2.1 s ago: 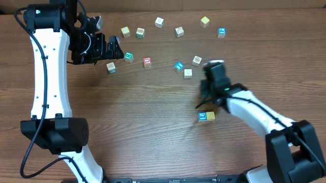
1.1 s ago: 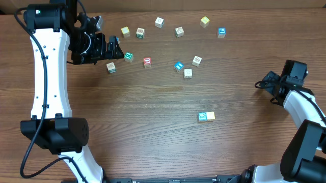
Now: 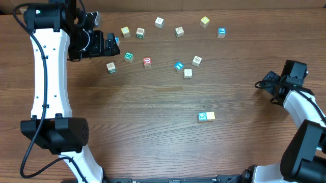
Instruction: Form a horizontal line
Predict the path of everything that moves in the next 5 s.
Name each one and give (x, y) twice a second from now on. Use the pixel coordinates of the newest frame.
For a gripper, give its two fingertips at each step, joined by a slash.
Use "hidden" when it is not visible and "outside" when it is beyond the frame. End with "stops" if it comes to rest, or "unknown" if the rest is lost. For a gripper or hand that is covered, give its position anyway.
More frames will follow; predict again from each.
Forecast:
robot's left gripper: (92, 55)/(117, 51) (94, 48)/(119, 44) (106, 54)/(116, 52) (106, 63)/(122, 59) (103, 71)/(119, 66) (109, 71)/(124, 68) (115, 67)/(126, 65) (119, 66)/(130, 64) (121, 65)/(128, 64) (131, 64)/(135, 63) (141, 64)/(147, 63)

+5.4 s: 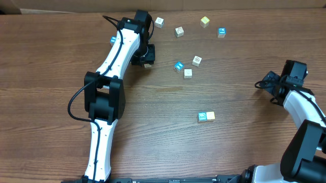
robot's left gripper: (142, 64)/(151, 63) (140, 61)/(155, 60) (141, 60)/(156, 59) (145, 63)/(158, 62) (147, 64)/(156, 63) (149, 63)/(154, 63) (147, 60)/(152, 59) (144, 59)/(151, 59) (170, 96)/(176, 98) (182, 111)/(187, 112) (187, 111)/(192, 112)

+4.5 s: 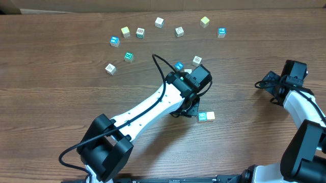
robot's left gripper: (182, 111)/(187, 112) (187, 111)/(192, 112) (188, 116)/(193, 116) (186, 117)/(193, 118) (184, 118)/(193, 119) (186, 118)/(192, 118) (184, 118)/(194, 119) (185, 117)/(197, 118) (181, 112)/(186, 112) (183, 119)/(183, 119) (182, 120)/(182, 120)

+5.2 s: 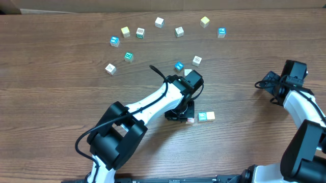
red letter block: (190, 119) (191, 119) (194, 118) (194, 118) (196, 118) (197, 118) (197, 118) (197, 118) hidden hidden hidden
robot's left gripper: (182, 120)/(183, 120) (184, 120)/(184, 120) (187, 120)/(187, 120) (185, 127)/(185, 127) (192, 125)/(192, 125) (192, 130)/(192, 130) (188, 117)/(188, 117) (199, 125)/(199, 125) stops

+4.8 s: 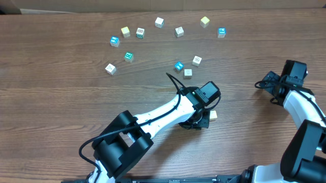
robot's left gripper: (198, 126)/(198, 126) (198, 126)/(198, 126) (198, 127)/(198, 127) (198, 127)/(198, 127) (197, 126)/(197, 126) (197, 124)/(197, 124) (197, 124)/(197, 124) (196, 123)/(196, 123) (196, 123)/(196, 123) (191, 119)/(191, 119) (188, 119)/(188, 119)

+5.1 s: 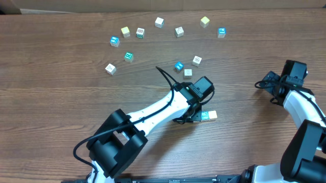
robot's left gripper: (188, 118)/(188, 118) (187, 120)/(187, 120) (187, 120)/(187, 120) (190, 120)/(190, 120) (190, 120)/(190, 120) (181, 110)/(181, 110) (144, 74)/(157, 72) (96, 68)/(118, 62) (104, 66)/(114, 63) (106, 71)/(116, 67) (109, 68)/(113, 67)

